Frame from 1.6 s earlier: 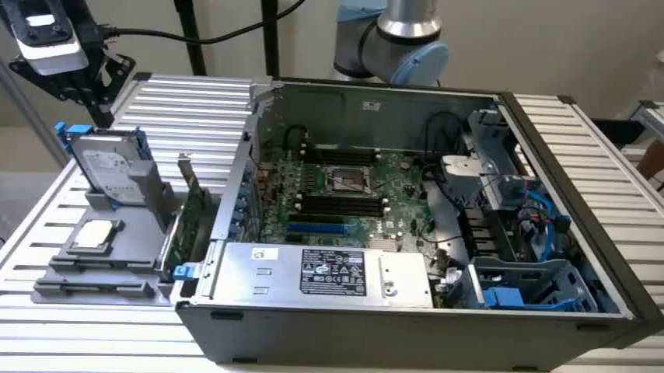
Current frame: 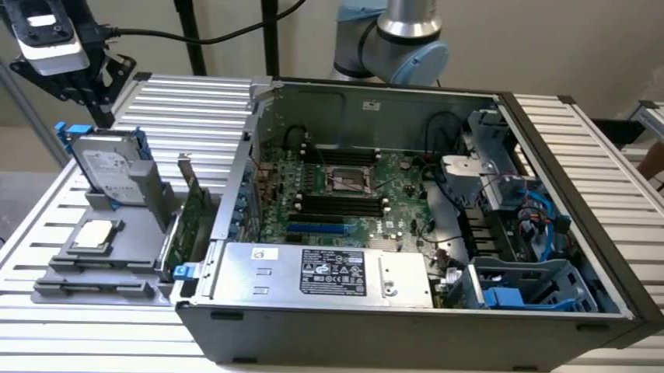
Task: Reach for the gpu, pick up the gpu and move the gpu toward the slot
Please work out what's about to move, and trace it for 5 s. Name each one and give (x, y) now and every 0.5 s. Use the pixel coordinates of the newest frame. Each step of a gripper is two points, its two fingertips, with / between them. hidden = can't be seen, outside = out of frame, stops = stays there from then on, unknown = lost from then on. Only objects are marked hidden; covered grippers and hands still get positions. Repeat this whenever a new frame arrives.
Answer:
gripper: (108, 127)/(107, 127) (115, 132)/(115, 132) (121, 140)/(121, 140) (130, 148)/(129, 148) (142, 155)/(141, 155) (154, 164)/(153, 164) (159, 172)/(158, 172) stops

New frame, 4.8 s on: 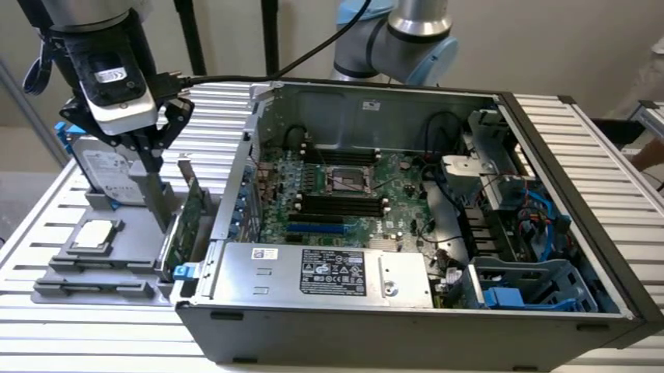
gripper: (157, 171)/(157, 171) (161, 170)/(154, 170) (169, 171)/(147, 170) (172, 176)/(145, 175) (173, 181)/(147, 180) (174, 186)/(148, 185) (175, 191)/(150, 190) (177, 197)/(152, 196) (178, 203)/(153, 202) (179, 209)/(155, 207) (181, 214)/(157, 213)

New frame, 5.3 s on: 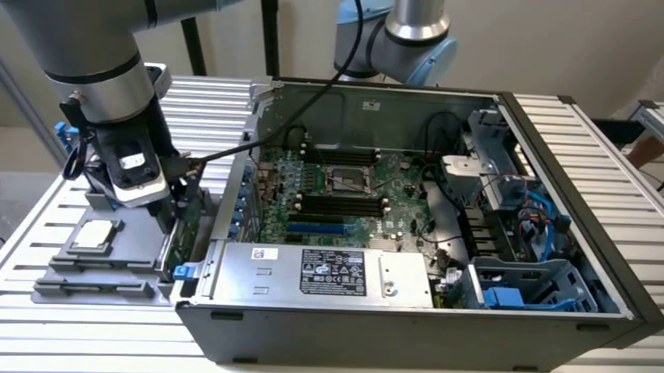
gripper: (183, 217)/(159, 215) (184, 222)/(161, 221) (185, 226)/(162, 225) (188, 229)/(165, 228) (189, 229)/(166, 228) (188, 229)/(166, 228) (189, 230)/(167, 230) (186, 232)/(172, 231) stops

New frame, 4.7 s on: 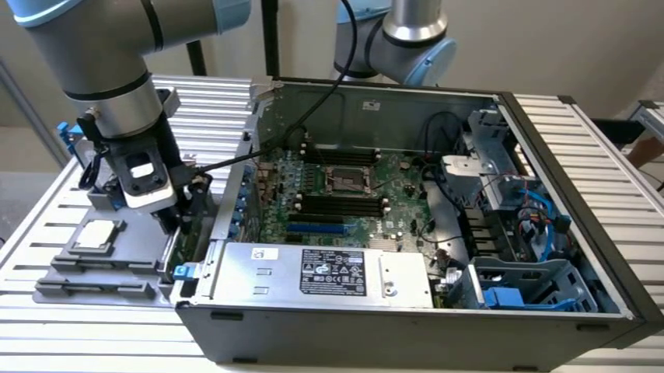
green graphics card: (186, 225) (186, 224) (186, 222) (187, 221) (186, 220) (185, 218) (183, 213) (181, 209) (178, 205) (176, 201) (174, 196)
gripper: (188, 233)/(176, 233) (188, 232)/(177, 232) (189, 228)/(178, 228) (189, 225)/(178, 224) (189, 225)/(178, 224) (188, 222)/(177, 222) (187, 219)/(175, 218) (185, 213)/(173, 212) (183, 206)/(171, 206) (181, 199)/(169, 199) (178, 192)/(166, 192)

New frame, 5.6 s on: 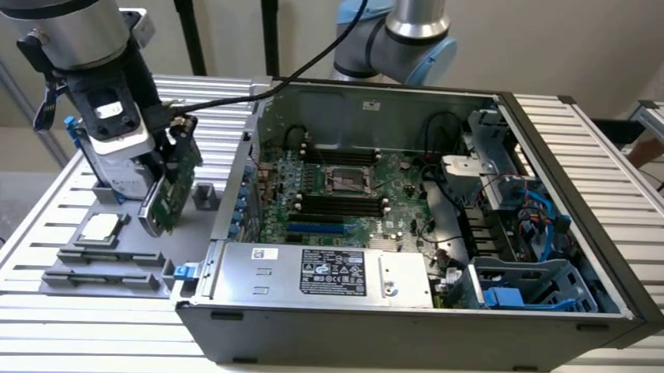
green graphics card: (170, 189) (166, 179) (163, 169) (161, 159) (165, 151) (169, 143) (180, 139) (192, 135) (204, 131) (218, 130) (233, 133)
gripper: (174, 181)/(162, 180) (171, 171)/(158, 171) (167, 161)/(154, 161) (164, 152)/(151, 151) (166, 144)/(152, 143) (173, 135)/(158, 135) (183, 125)/(168, 125) (198, 115)/(182, 115) (212, 111)/(197, 111) (228, 113)/(212, 112) (246, 115)/(230, 114)

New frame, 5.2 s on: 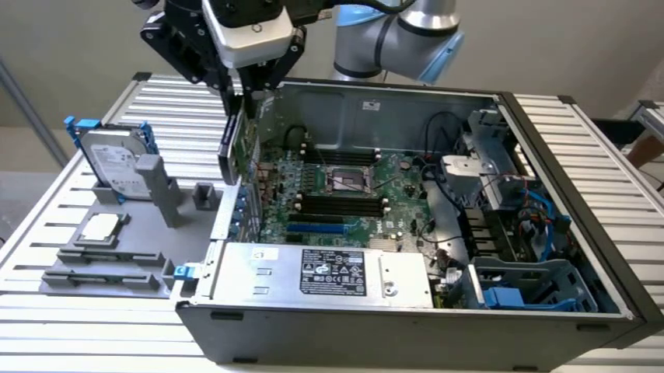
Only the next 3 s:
green graphics card: (240, 135) (258, 137) (279, 138) (301, 138) (323, 140) (345, 143) (358, 144)
gripper: (254, 116)/(238, 114) (274, 117)/(258, 116) (295, 118)/(279, 116) (317, 119)/(301, 118) (339, 122)/(323, 120) (359, 126)/(344, 124) (377, 129)/(362, 127)

